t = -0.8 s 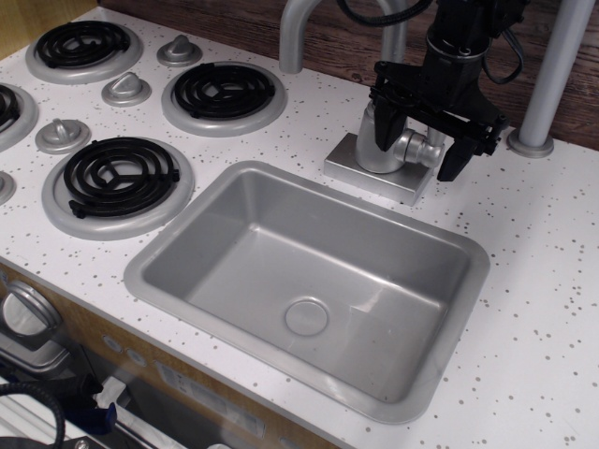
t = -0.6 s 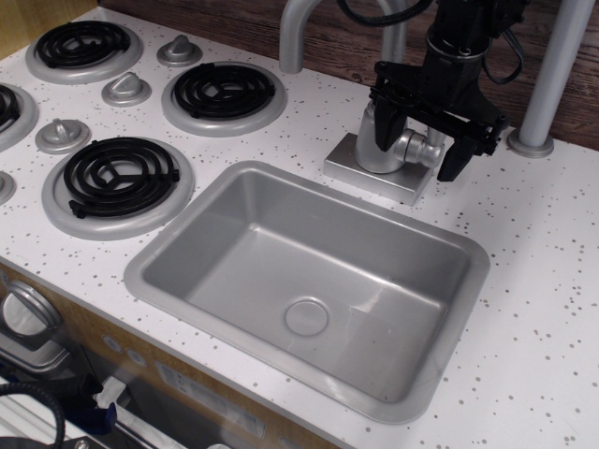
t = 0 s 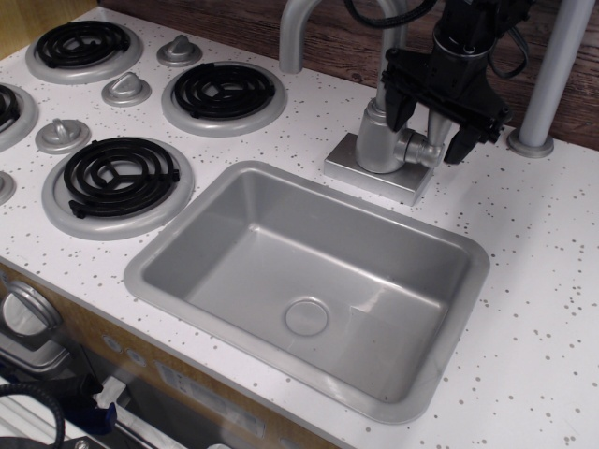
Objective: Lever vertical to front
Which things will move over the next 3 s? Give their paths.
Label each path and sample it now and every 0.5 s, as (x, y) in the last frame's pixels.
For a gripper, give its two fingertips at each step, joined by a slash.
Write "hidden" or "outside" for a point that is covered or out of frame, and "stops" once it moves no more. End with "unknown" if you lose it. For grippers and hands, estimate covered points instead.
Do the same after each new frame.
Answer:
silver faucet lever: (437, 126) (439, 126) (431, 133) (423, 151) (419, 162) (416, 170) (415, 175)
black robot gripper: (394, 130)/(450, 163) (411, 118)/(463, 150) (408, 129)/(447, 153) (397, 160)/(429, 177) (392, 177)/(423, 193) (388, 188)/(420, 203) (387, 195)/(417, 210)

